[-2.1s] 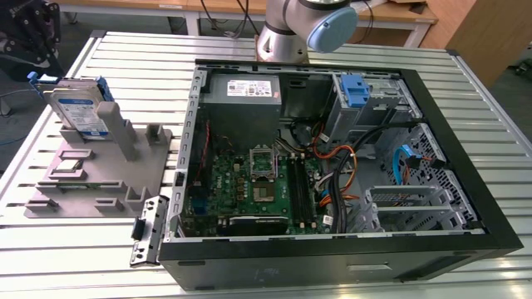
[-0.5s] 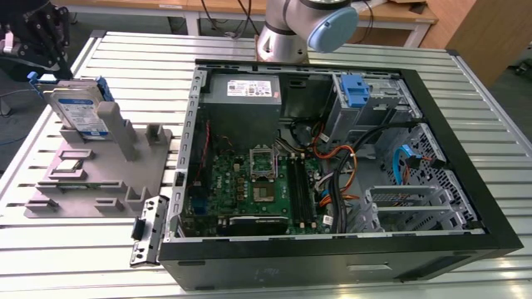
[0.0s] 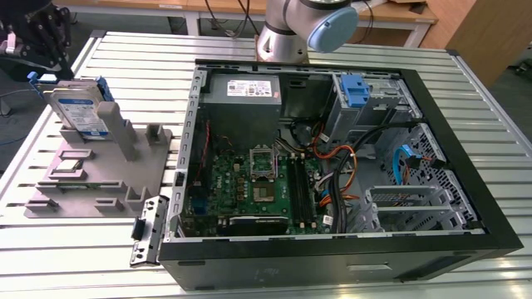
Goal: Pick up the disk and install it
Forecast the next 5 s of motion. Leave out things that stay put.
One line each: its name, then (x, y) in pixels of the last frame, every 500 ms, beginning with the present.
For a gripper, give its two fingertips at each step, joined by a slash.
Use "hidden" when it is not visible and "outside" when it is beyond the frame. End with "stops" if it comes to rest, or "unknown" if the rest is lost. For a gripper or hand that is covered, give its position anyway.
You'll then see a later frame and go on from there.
black two-finger gripper: (68, 80)/(72, 77) (68, 80)/(72, 77) (68, 81)/(72, 77) (68, 81)/(72, 77) (68, 82)/(72, 76) (67, 83)/(73, 75) (67, 84)/(74, 74) (66, 85)/(75, 73) (66, 88)/(76, 73) (65, 91)/(78, 72) (66, 94)/(80, 73)

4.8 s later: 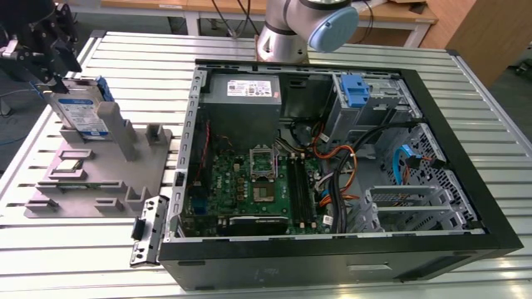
black two-finger gripper: (65, 92)/(79, 71) (68, 96)/(81, 76) (71, 100)/(83, 80) (73, 103)/(84, 83) (74, 105)/(85, 84) (74, 105)/(85, 85) (74, 105)/(85, 85) (75, 105)/(85, 85) (75, 105)/(85, 85) (75, 105)/(84, 86) (76, 102)/(82, 89)

